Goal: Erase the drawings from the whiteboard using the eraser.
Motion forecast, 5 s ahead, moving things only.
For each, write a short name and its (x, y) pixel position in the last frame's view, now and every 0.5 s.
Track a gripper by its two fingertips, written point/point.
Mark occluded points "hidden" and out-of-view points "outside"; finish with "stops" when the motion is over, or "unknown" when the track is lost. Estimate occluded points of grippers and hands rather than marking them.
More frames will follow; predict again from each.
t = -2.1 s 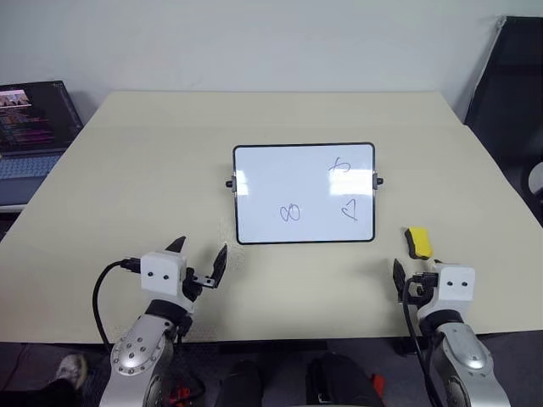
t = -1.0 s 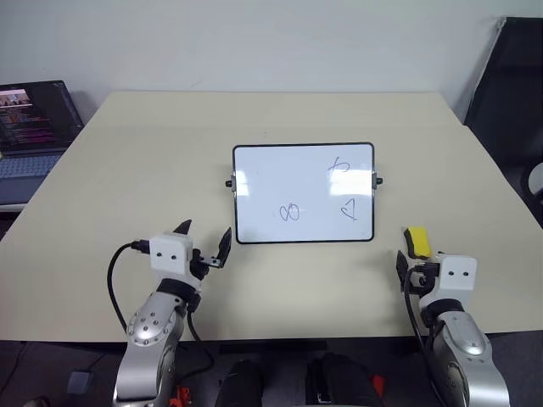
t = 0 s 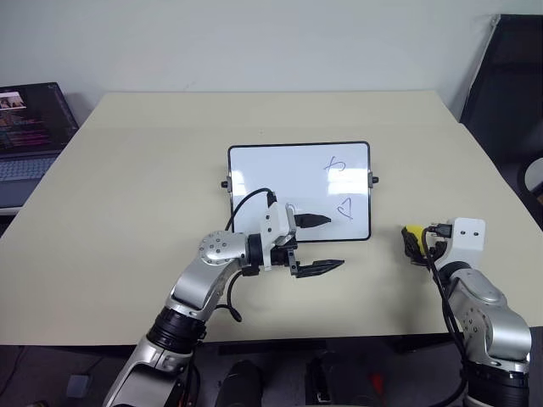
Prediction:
yellow and black eraser: (417, 242) (417, 242) (417, 242) (417, 242) (420, 239) (418, 221) (390, 209) (361, 200) (355, 203) (362, 225) (353, 207)
left gripper: (332, 220)/(344, 261) (336, 227)/(346, 269) (330, 226)/(341, 267) (328, 224)/(339, 264) (327, 223)/(339, 264) (315, 211)/(332, 247) (300, 208)/(318, 241) (291, 209)/(310, 241) (288, 206)/(308, 237) (283, 203)/(304, 233) (283, 200)/(304, 230)
right gripper: (403, 229)/(440, 237) (400, 232)/(436, 237) (399, 232)/(435, 237) (401, 231)/(435, 237) (409, 231)/(428, 234) (406, 212)/(428, 215) (377, 201)/(399, 202) (346, 194)/(368, 193) (340, 199)/(362, 196) (348, 222)/(369, 218) (338, 204)/(359, 199)

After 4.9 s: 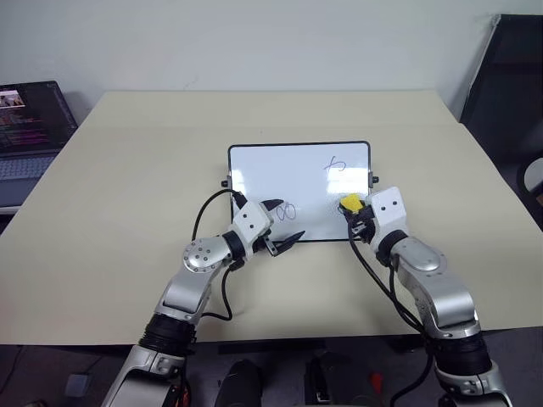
yellow and black eraser: (356, 207) (342, 205) (363, 236) (372, 222) (351, 177) (343, 156) (347, 184) (349, 169) (350, 167) (351, 176) (344, 163)
left gripper: (284, 200)/(305, 231) (278, 200)/(300, 229) (274, 200)/(297, 229) (282, 192)/(305, 223) (283, 174)/(309, 200) (283, 170)/(308, 197) stops
right gripper: (340, 204)/(362, 200) (327, 204)/(348, 197) (350, 236)/(369, 227) (357, 220)/(378, 215) (336, 174)/(358, 170) (329, 155)/(350, 149) (332, 182)/(354, 176) (335, 167)/(357, 162) (336, 164)/(358, 160) (337, 175)/(359, 170) (330, 162)/(351, 155)

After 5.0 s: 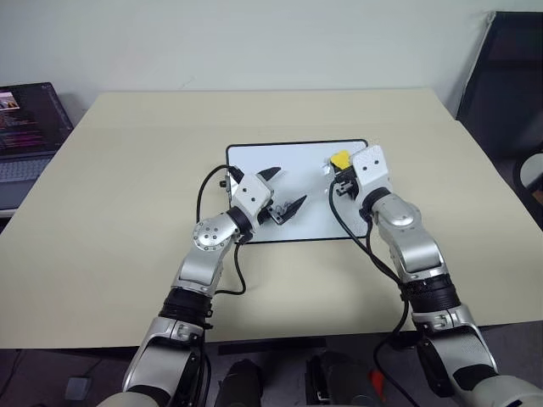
yellow and black eraser: (344, 163) (333, 162) (330, 181) (334, 180) (335, 175) (335, 170) (346, 177) (355, 188) (353, 192) (318, 186) (296, 183)
left gripper: (281, 168)/(307, 195) (280, 168)/(305, 195) (280, 169)/(305, 197) (280, 171)/(306, 198) (280, 172)/(307, 199) (281, 173)/(307, 200) (278, 180)/(305, 207) (275, 189)/(303, 215) (264, 220)/(294, 242) (249, 226)/(279, 246) (242, 228)/(271, 248)
right gripper: (330, 162)/(351, 155) (318, 161)/(339, 154) (316, 181)/(337, 174) (320, 180)/(341, 172) (321, 175)/(341, 167) (322, 170)/(342, 162) (332, 176)/(353, 170) (340, 185)/(363, 180) (338, 188)/(361, 184) (303, 184)/(323, 176) (283, 183)/(300, 174)

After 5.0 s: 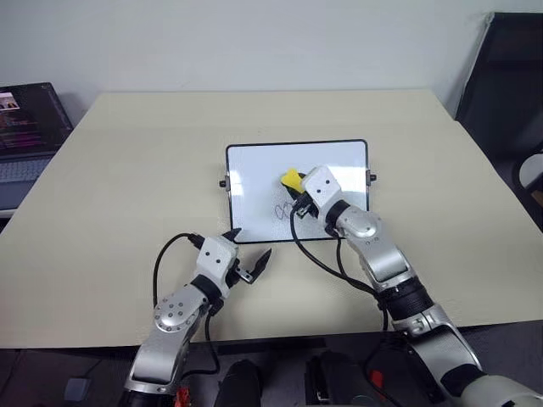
yellow and black eraser: (296, 183) (288, 192) (282, 209) (286, 210) (283, 209) (281, 207) (284, 209) (297, 212) (315, 226) (288, 218) (291, 216)
left gripper: (242, 228)/(271, 248) (233, 220)/(264, 240) (229, 220)/(259, 242) (230, 215)/(261, 235) (232, 215)/(263, 235) (233, 215)/(264, 235) (234, 216)/(264, 236) (235, 213)/(266, 233) (239, 209)/(269, 231) (241, 214)/(270, 234) (240, 214)/(270, 235)
right gripper: (283, 183)/(300, 174) (274, 192)/(292, 182) (271, 215)/(283, 200) (277, 215)/(286, 201) (274, 214)/(284, 200) (272, 213)/(281, 198) (274, 214)/(284, 199) (286, 216)/(298, 202) (304, 230)/(316, 215) (278, 222)/(289, 208) (282, 222)/(292, 207)

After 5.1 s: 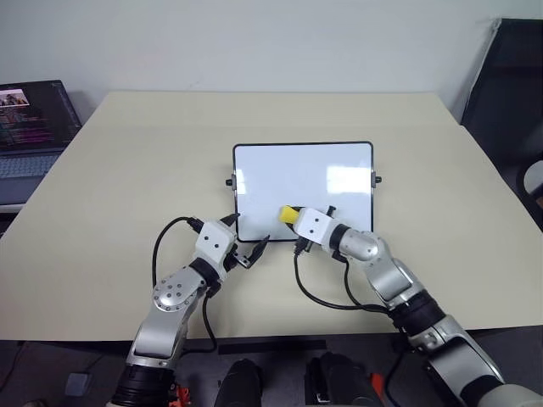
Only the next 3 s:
yellow and black eraser: (294, 216) (325, 222) (382, 209) (419, 231) (411, 239) (408, 242) (408, 243)
left gripper: (240, 214)/(270, 235) (246, 211)/(275, 233) (294, 225)/(317, 255) (316, 238)/(327, 276) (310, 239)/(320, 278) (307, 236)/(318, 274) (302, 232)/(315, 270)
right gripper: (284, 222)/(294, 207) (315, 226)/(327, 212) (367, 206)/(388, 201) (405, 227)/(426, 224) (397, 232)/(420, 230) (395, 234)/(425, 233) (396, 233)/(435, 232)

